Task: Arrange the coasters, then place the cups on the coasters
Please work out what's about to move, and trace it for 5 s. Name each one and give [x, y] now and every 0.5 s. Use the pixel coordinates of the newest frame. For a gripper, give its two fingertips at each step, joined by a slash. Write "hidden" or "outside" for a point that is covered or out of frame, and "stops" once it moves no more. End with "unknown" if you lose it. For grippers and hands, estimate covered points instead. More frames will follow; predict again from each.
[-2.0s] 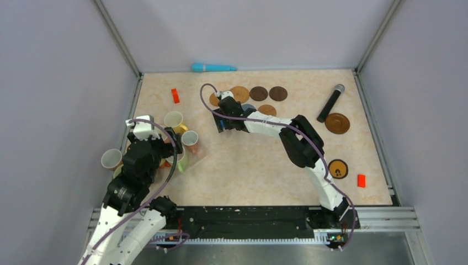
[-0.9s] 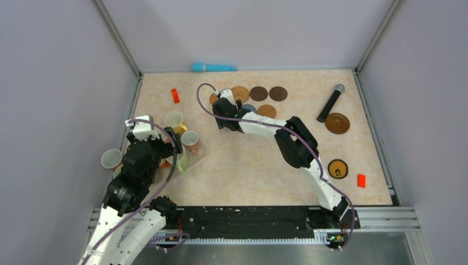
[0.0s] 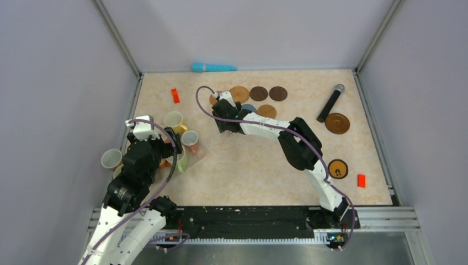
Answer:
orange coaster with black rim: [338, 169] [338, 169] [338, 169] [338, 169] [338, 169] [338, 169] [336, 168] [322, 159] [297, 144] [283, 137] [284, 138]
robot's right gripper: [224, 126]/[238, 120] [221, 122]/[236, 116] [229, 122]/[244, 117] [257, 127]/[275, 125] [309, 141]/[321, 147] [334, 161]/[346, 174] [333, 160]/[344, 175] [322, 154]/[332, 168] [296, 141]/[307, 153] [278, 132]/[289, 139] [283, 130]/[297, 137]

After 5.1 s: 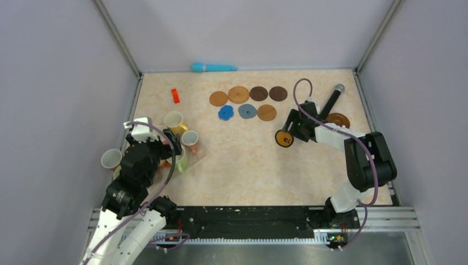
orange coaster with black rim: [284, 138] [279, 140] [268, 141] [257, 138] [249, 134] [241, 130] [237, 128] stops
robot's right gripper: [284, 130]/[297, 136] [280, 132]/[291, 137] [269, 139]/[279, 143] [258, 140]/[267, 144] [247, 134]/[256, 137] [238, 129]/[246, 133] [248, 131]/[258, 134] [311, 114]/[317, 118] [335, 124]/[338, 127] [336, 120]/[339, 123] [335, 123]/[337, 127]

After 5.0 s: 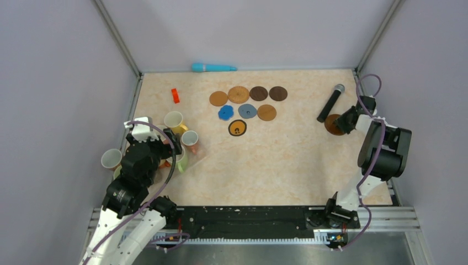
large brown wooden coaster: [336, 124] [333, 139] [318, 141] [288, 138] [269, 134] [262, 131] stops
black microphone: [331, 103] [332, 104] [336, 106] [345, 110] [354, 116] [370, 129] [382, 138] stops
robot's right gripper: [334, 124]/[337, 127] [330, 137]/[333, 141] [313, 138]/[315, 141] [281, 133]/[284, 135] [262, 130]/[265, 132] [255, 127]/[258, 128] [254, 125]/[257, 127] [260, 122]/[267, 125] [269, 121]/[289, 122] [277, 132]/[298, 132] [278, 135]/[297, 135]

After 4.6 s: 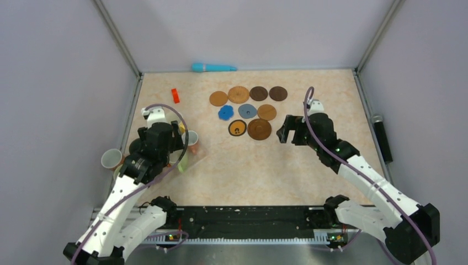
yellow mug: [175, 123] [175, 123] [175, 123] [175, 123] [176, 123] [188, 120] [205, 117] [228, 136] [241, 154] [246, 157] [248, 159]
robot's left gripper: [156, 142]/[176, 137] [163, 137]/[180, 134] [158, 121]/[171, 117] [157, 118]/[165, 114] [164, 119]/[168, 118] [167, 119]/[167, 118] [180, 109]/[180, 109] [218, 129]/[219, 129] [231, 148]/[231, 148] [236, 148]/[236, 149] [238, 150]/[238, 150]
robot's right gripper: [278, 132]/[298, 132] [277, 136]/[295, 136] [273, 139]/[287, 139] [271, 139]/[285, 139] [271, 139]/[285, 139] [271, 140]/[285, 140] [273, 134]/[287, 134] [273, 134]/[284, 134] [264, 148]/[273, 147] [255, 151]/[263, 152] [251, 148]/[257, 149]

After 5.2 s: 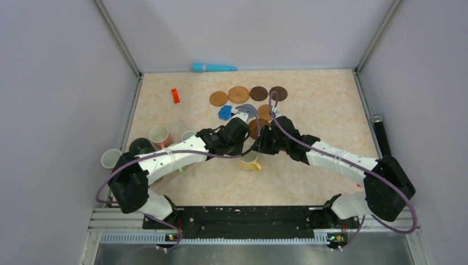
yellow mug: [249, 160] [249, 157] [262, 127] [276, 92] [280, 86] stops
robot's left gripper: [239, 150]/[240, 150] [240, 145]/[244, 146] [223, 136]/[244, 140] [193, 132]/[217, 139] [188, 137]/[210, 146] [187, 137]/[210, 146] [186, 137]/[209, 145] [186, 137]/[209, 145] [183, 136]/[206, 143] [174, 135]/[199, 137] [168, 137]/[184, 134]
robot's right gripper: [252, 148]/[256, 148] [258, 147]/[258, 147] [277, 119]/[277, 119] [287, 86]/[288, 86] [291, 83]/[292, 83] [291, 81]/[291, 81] [289, 81]/[290, 82] [288, 81]/[289, 81] [283, 77]/[292, 79] [281, 89]/[300, 93] [275, 119]/[292, 121]

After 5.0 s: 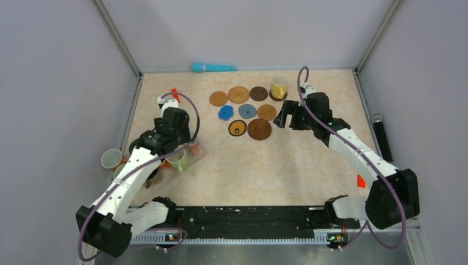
small pink cup: [191, 141] [191, 141] [191, 141] [195, 136] [204, 111] [211, 102] [217, 93] stops
robot's left gripper: [168, 137]/[184, 135] [178, 137]/[186, 135] [182, 138]/[187, 137] [186, 136]/[186, 136] [197, 105]/[197, 105] [207, 89]/[207, 89] [210, 89]/[210, 89] [210, 89]/[210, 89] [206, 89]/[214, 88] [187, 84]/[205, 82] [157, 110]/[172, 103]
robot's right gripper: [274, 121]/[291, 122] [274, 127]/[290, 128] [275, 128]/[291, 128] stops

